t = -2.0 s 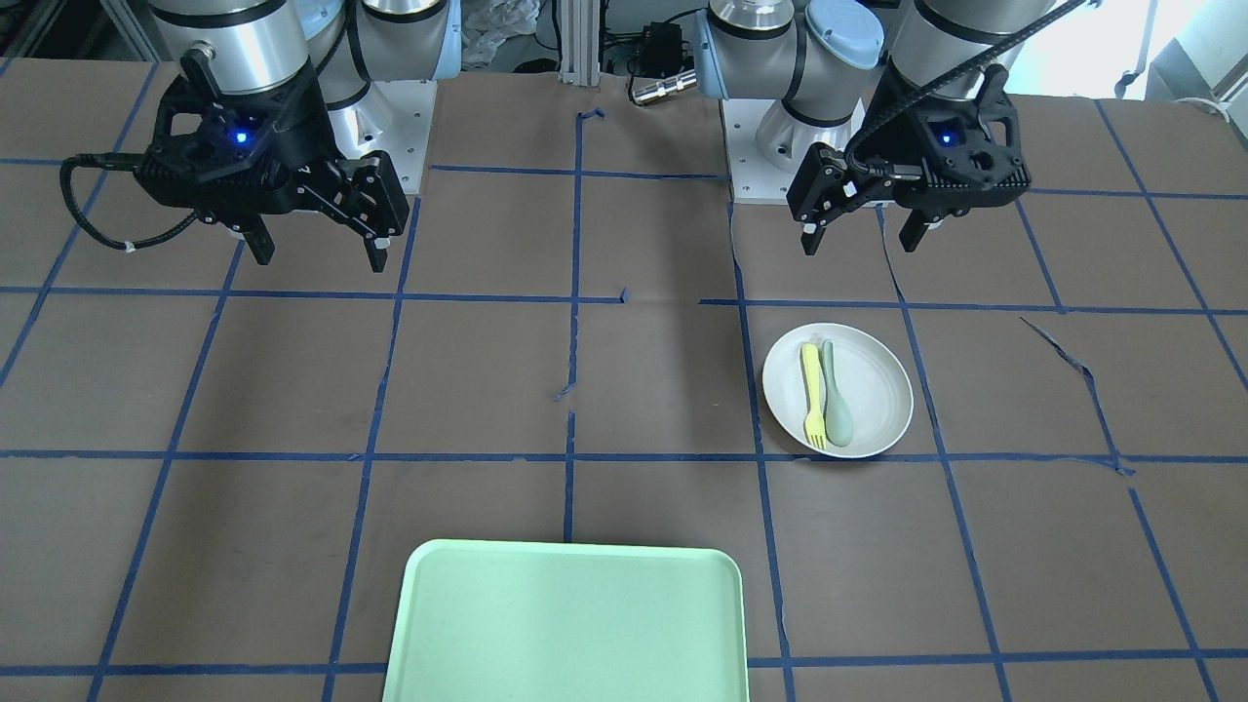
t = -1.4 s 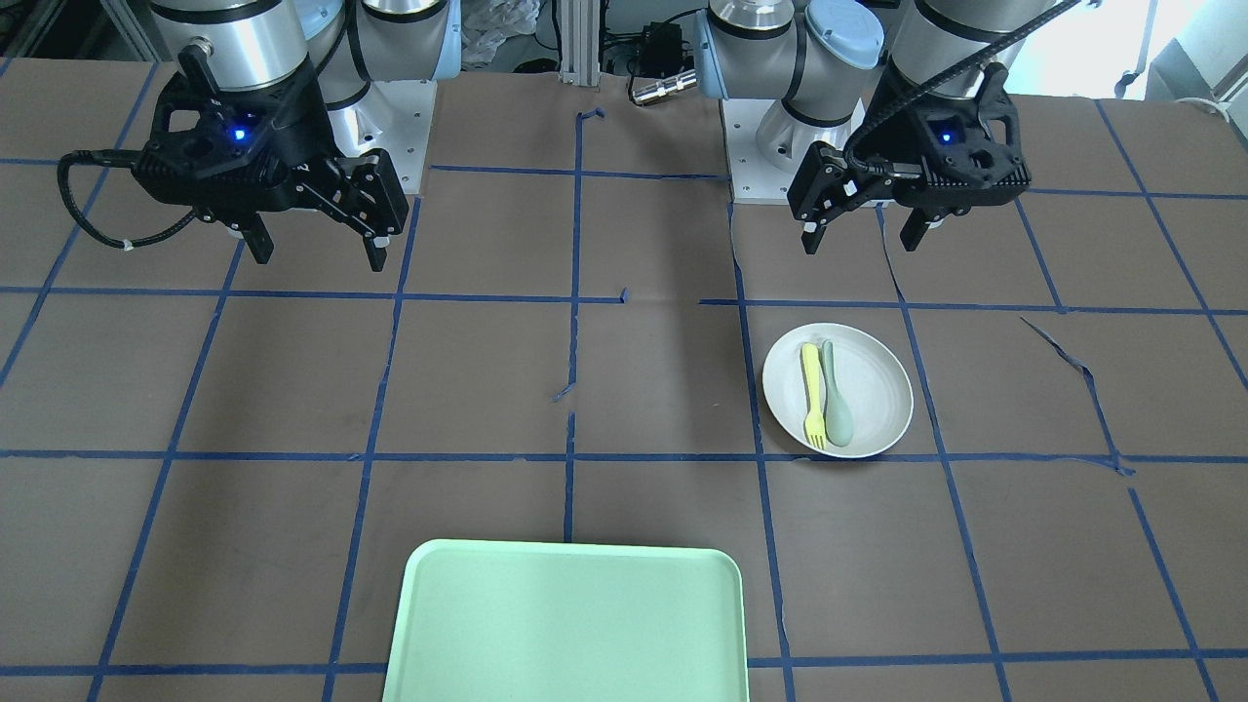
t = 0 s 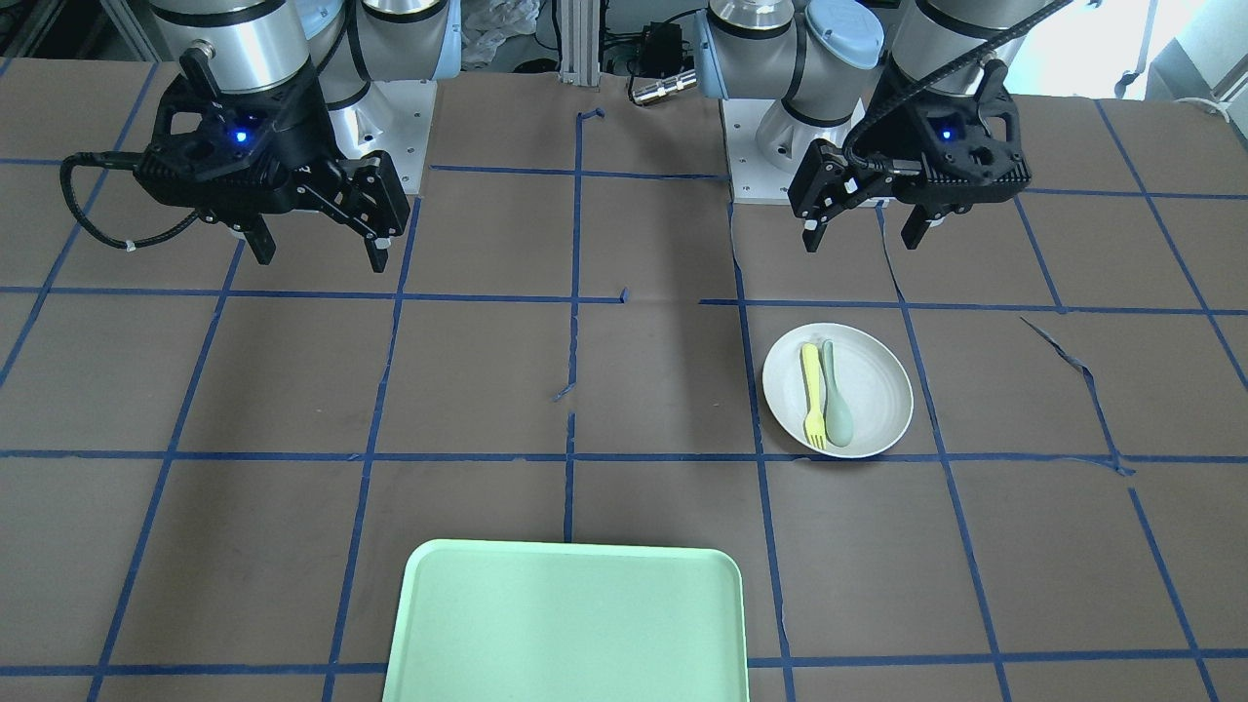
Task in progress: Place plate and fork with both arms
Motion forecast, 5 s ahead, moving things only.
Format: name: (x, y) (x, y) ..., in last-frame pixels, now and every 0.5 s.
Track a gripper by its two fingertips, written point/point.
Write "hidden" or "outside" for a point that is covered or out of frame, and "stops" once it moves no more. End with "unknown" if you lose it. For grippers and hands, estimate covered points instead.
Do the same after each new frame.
white round plate: (837, 390) (837, 390) (837, 390) (837, 390) (837, 388) (837, 386) (825, 417) (811, 456) (734, 516) (649, 578) (576, 632)
yellow plastic fork: (813, 396) (813, 396) (813, 396) (813, 395) (813, 393) (813, 390) (799, 422) (782, 462) (704, 522) (619, 585) (547, 639)
pale green spoon: (835, 394) (835, 394) (835, 394) (835, 393) (835, 391) (835, 389) (821, 418) (805, 456) (728, 516) (644, 579) (572, 633)
robot's left gripper: (901, 244)/(810, 247) (897, 259)/(808, 259) (943, 328)/(868, 325) (934, 372)/(873, 373) (922, 377)/(878, 379) (901, 378)/(897, 379) (915, 393)/(912, 394) (892, 435)/(889, 435) (809, 532)/(806, 532) (702, 619)/(699, 619) (666, 634)/(663, 634)

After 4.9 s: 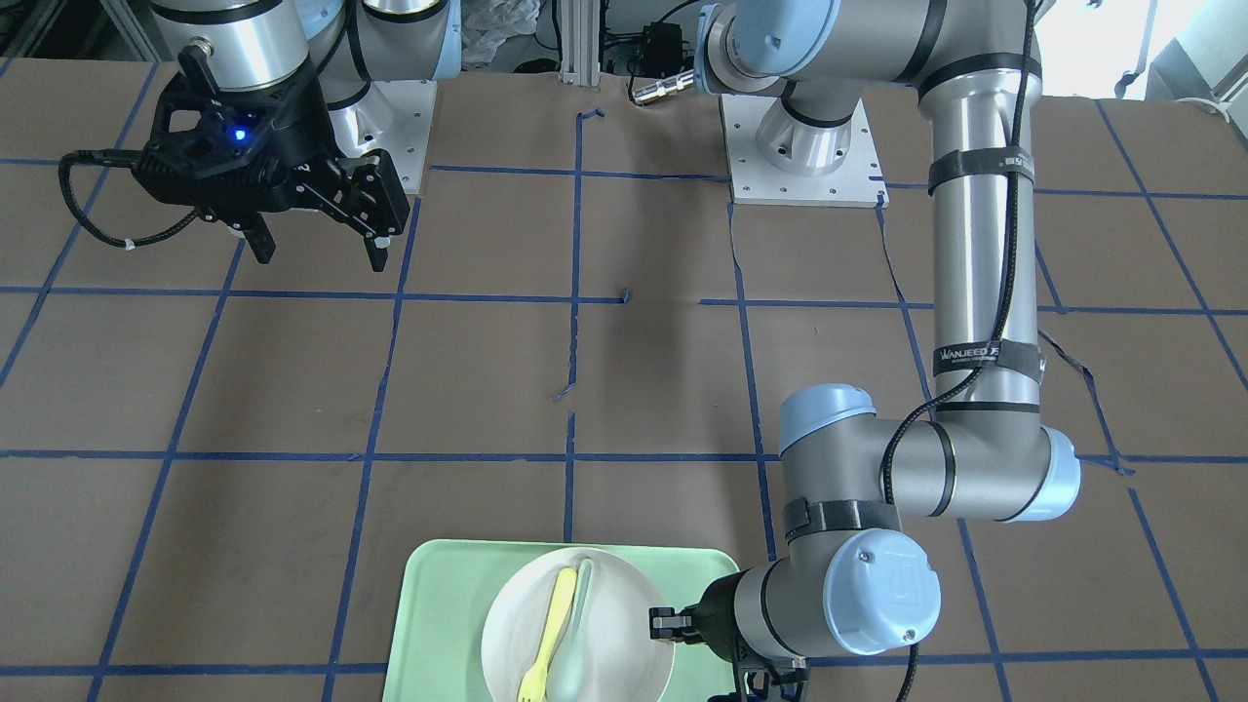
robot's left gripper: (668, 633)/(665, 633) (659, 644)/(656, 644) (658, 647)/(651, 647) (724, 608)/(660, 608) (838, 465)/(753, 471) (874, 309)/(783, 315) (872, 251)/(778, 254) (870, 248)/(776, 250) (869, 250)/(776, 252) stops
robot's right gripper: (379, 267)/(275, 259) (378, 267)/(275, 259) (379, 267)/(275, 259) (379, 267)/(275, 259) (379, 267)/(276, 259) (379, 267)/(276, 259) (380, 273)/(278, 265) (400, 337)/(299, 330) (495, 514)/(398, 516) (569, 628)/(483, 632) (569, 657)/(508, 650)

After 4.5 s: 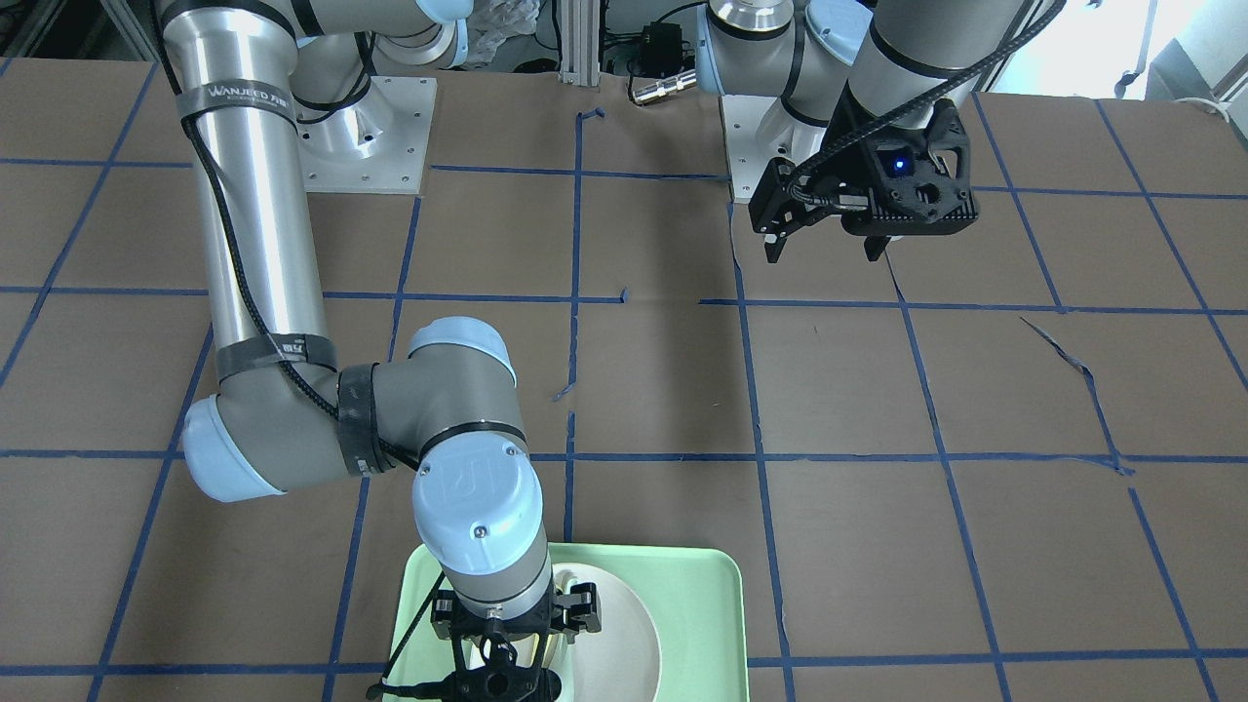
robot's right gripper: (569, 629)/(483, 633) (569, 658)/(508, 650) (560, 661)/(516, 651) (554, 659)/(515, 650) (543, 655)/(521, 650) (544, 663)/(522, 659) (545, 661)/(522, 657) (545, 661)/(523, 657) (546, 659)/(521, 655) (541, 656)/(524, 653) (530, 655)/(523, 654)

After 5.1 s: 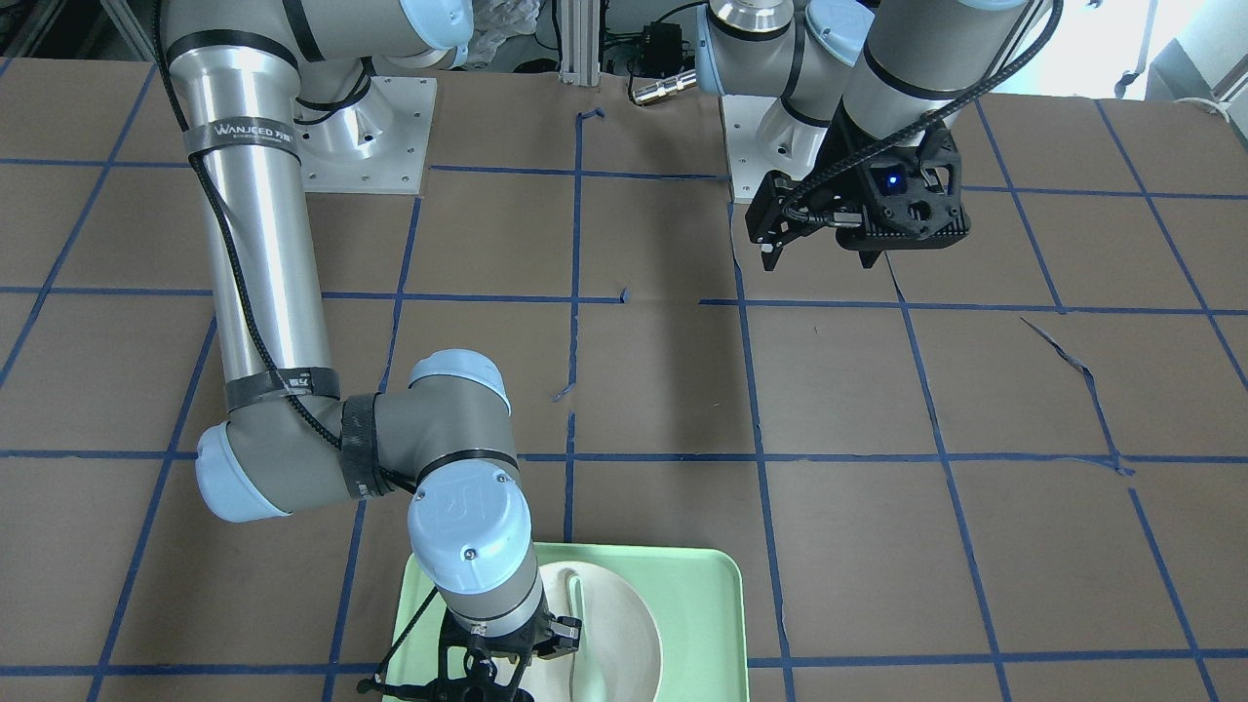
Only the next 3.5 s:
robot's right gripper: (527, 655)/(520, 654) (468, 659)/(461, 659) (446, 642)/(439, 642) (468, 631)/(413, 637) (461, 590)/(374, 601) (353, 415)/(252, 419) (338, 266)/(235, 267) (340, 247)/(237, 247)

